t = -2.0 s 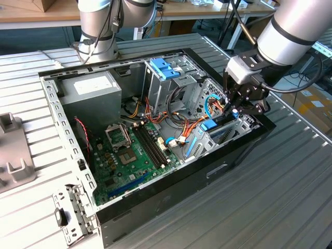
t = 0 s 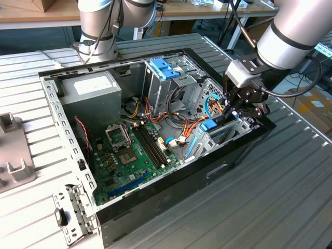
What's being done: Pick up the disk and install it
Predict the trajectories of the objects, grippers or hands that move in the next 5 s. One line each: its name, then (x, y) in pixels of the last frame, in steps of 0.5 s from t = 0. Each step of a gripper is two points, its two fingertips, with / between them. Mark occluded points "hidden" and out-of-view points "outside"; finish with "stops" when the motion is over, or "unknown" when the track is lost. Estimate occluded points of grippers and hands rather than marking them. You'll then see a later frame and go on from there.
gripper: (228, 113)/(230, 115) (226, 111)/(231, 117) (227, 110)/(232, 117) (228, 108)/(233, 115) (230, 105)/(235, 112) (231, 104)/(236, 110) (233, 107)/(234, 107) (234, 106)/(234, 107) stops

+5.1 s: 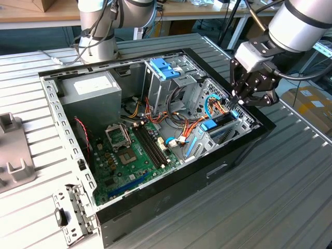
gripper: (235, 104)/(235, 104) (236, 104)/(236, 104) (236, 103)/(237, 103) (237, 103)/(237, 103) (235, 105)/(236, 105) (233, 108)/(233, 109) (232, 111)/(232, 111) (231, 112)/(231, 112) (231, 113)/(232, 114) (232, 113)/(232, 113) (234, 111)/(234, 111)

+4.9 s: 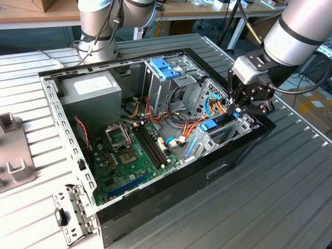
gripper: (233, 111)/(233, 112) (236, 109)/(236, 110) (242, 106)/(242, 106) (246, 104)/(246, 104) (249, 102)/(249, 102) (251, 101)/(251, 101) (251, 101)/(251, 101) (247, 103)/(247, 103) (245, 104)/(245, 104) stops

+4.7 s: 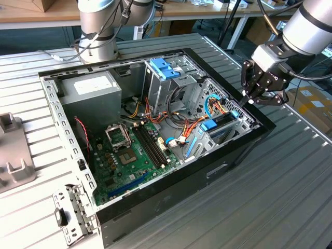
gripper: (245, 104)/(245, 104) (245, 104)/(245, 104) (243, 102)/(247, 106) (241, 100)/(248, 108) (242, 98)/(248, 106) (239, 99)/(246, 107) (239, 99)/(245, 107) (238, 99)/(245, 108) (237, 99)/(243, 108) (235, 100)/(242, 108) (233, 100)/(240, 108)

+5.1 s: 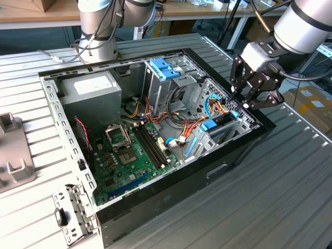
gripper: (233, 100)/(240, 108) (231, 98)/(237, 106) (228, 96)/(235, 104) (226, 97)/(233, 105) (225, 97)/(231, 105) (222, 94)/(228, 102) (221, 94)/(227, 102) (221, 95)/(227, 103) (221, 95)/(227, 103) (222, 97)/(225, 101) (223, 98)/(225, 100)

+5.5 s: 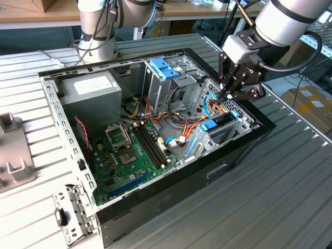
gripper: (223, 98)/(225, 100) (223, 98)/(225, 100) (222, 97)/(226, 101) (221, 98)/(225, 103) (222, 99)/(224, 102) (222, 100)/(224, 102) (222, 100)/(224, 102) (222, 100)/(224, 102) (224, 103)/(225, 105) stops

